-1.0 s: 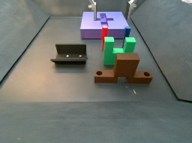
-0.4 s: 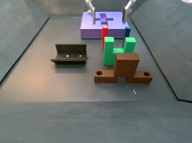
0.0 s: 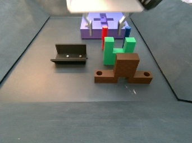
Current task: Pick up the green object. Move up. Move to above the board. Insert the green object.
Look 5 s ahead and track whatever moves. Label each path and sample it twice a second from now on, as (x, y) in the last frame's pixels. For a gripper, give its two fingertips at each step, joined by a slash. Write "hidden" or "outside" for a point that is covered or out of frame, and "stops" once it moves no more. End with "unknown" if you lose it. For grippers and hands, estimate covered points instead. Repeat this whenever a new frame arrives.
green U-shaped block: (119, 52) (119, 52) (119, 52) (119, 52) (118, 52) (117, 52) (117, 51) (116, 49) (119, 34) (124, 10) hidden
white two-finger gripper: (91, 36)/(119, 35) (92, 41)/(118, 40) (93, 46)/(118, 45) (94, 49)/(117, 49) (97, 51)/(115, 50) (100, 52)/(113, 52) (100, 51)/(112, 51) (100, 48)/(111, 49) (101, 33)/(113, 34) outside outside

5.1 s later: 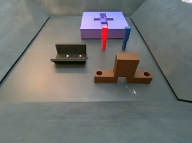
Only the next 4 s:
green U-shaped block: hidden hidden hidden hidden (107, 1) (106, 4) (103, 9) (104, 11) (104, 14)
white two-finger gripper: outside outside outside outside outside outside (92, 7)/(100, 7) (93, 9)/(101, 10) (94, 12)/(102, 12)

